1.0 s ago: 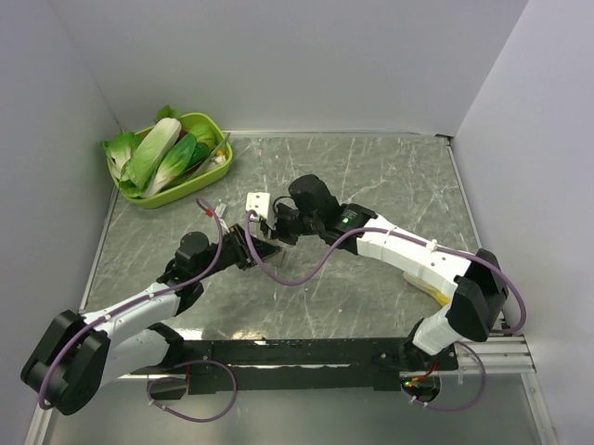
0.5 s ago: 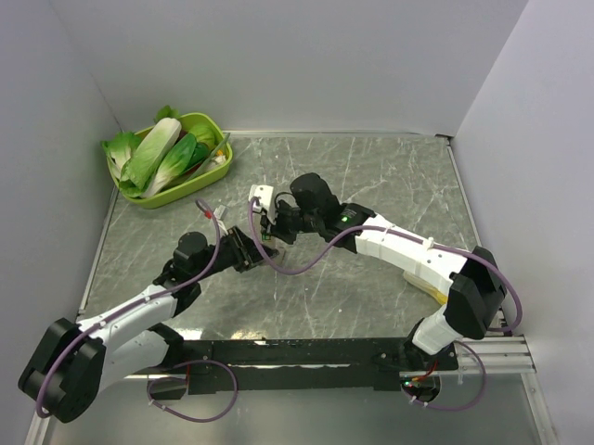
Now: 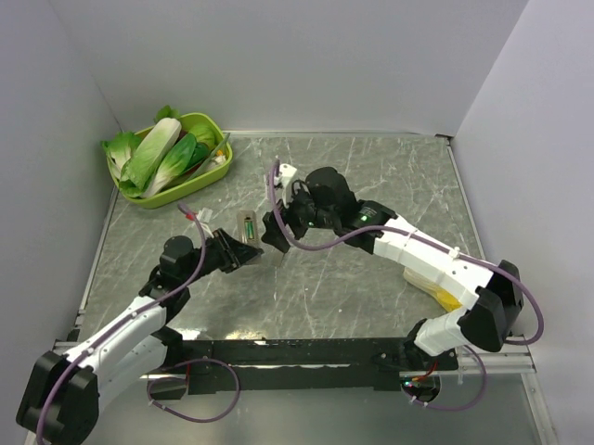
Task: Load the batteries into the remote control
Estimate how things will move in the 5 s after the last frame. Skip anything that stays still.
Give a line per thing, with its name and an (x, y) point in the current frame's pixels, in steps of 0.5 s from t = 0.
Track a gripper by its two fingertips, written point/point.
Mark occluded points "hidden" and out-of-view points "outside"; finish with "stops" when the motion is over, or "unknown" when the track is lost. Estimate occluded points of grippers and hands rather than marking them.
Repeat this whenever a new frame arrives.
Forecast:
grey remote control: (249, 234) (234, 249) (231, 252) (232, 253) (236, 251) (245, 244) (244, 238) stops
green battery: (249, 228) (235, 245) (232, 249) (233, 250) (237, 247) (245, 239) (245, 233) hidden hidden hidden hidden
grey battery cover: (278, 259) (278, 259) (278, 259) (279, 259) (280, 249) (279, 213) hidden hidden hidden hidden hidden
robot's left gripper: (259, 251)/(261, 250) (243, 265)/(247, 263) (240, 269)/(244, 267) (241, 271)/(245, 269) (246, 267)/(250, 266) (256, 256)/(259, 257) (258, 250)/(259, 251) stops
robot's right gripper: (263, 238)/(280, 212) (274, 255)/(300, 250) (272, 250)/(293, 251) (276, 251)/(290, 253) (285, 250)/(292, 251) (276, 197)/(285, 196) (243, 215)/(251, 211) (238, 222)/(247, 218) stops

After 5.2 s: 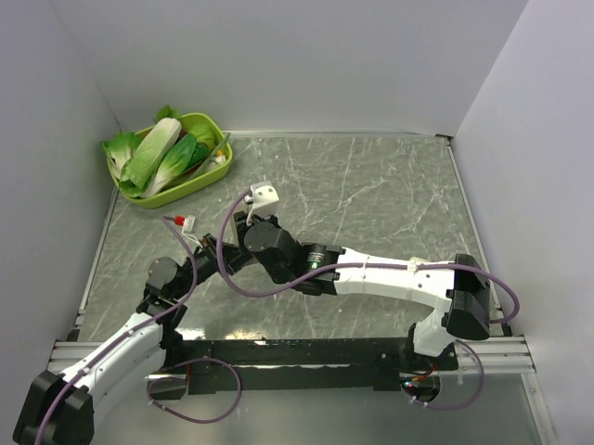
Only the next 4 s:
grey remote control: (243, 235) (244, 233) (246, 233) (249, 233) (253, 232) (265, 231) (308, 241) (332, 254) (340, 258)
grey battery cover: hidden hidden hidden (248, 227) (252, 227) (264, 226) (308, 237) (333, 250) (341, 254)
robot's left gripper: (257, 247)/(259, 248) (256, 244)/(257, 245) (258, 244)/(259, 244) (263, 246)/(263, 247) (266, 248)/(266, 249) (268, 244)/(268, 248) (240, 230)/(258, 225) (201, 233)/(227, 219) (148, 213)/(178, 192)
robot's right gripper: (237, 225)/(249, 221) (229, 231)/(256, 220) (231, 223)/(262, 203) (250, 219)/(268, 210) (246, 218)/(252, 216) (250, 216)/(252, 215) (310, 221)/(315, 222) (333, 241)/(345, 248) (379, 216)/(408, 228)

